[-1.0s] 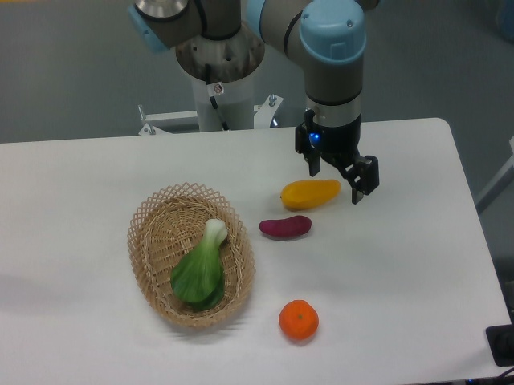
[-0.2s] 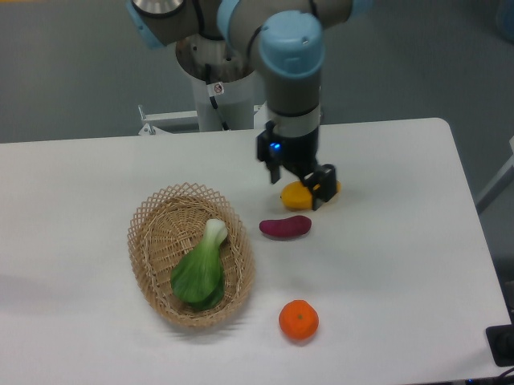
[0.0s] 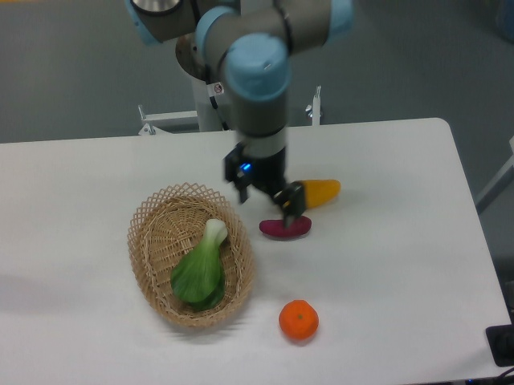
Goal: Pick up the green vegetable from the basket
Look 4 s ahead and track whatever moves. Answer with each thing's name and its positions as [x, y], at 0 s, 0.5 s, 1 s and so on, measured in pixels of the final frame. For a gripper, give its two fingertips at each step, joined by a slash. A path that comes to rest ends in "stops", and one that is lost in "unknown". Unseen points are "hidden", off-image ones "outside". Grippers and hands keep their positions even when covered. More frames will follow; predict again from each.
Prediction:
green bok choy: [201, 269] [201, 269] [201, 269] [201, 269] [205, 274] [210, 279] [225, 280] [278, 268] [330, 256]
gripper: [290, 218]/[248, 198] [227, 245]/[191, 222] [222, 246]/[186, 226] [226, 251]/[190, 231] [224, 250]/[203, 239] [217, 247]/[209, 243] [246, 251]/[236, 247] [337, 228]/[327, 223] [350, 230]/[341, 225]

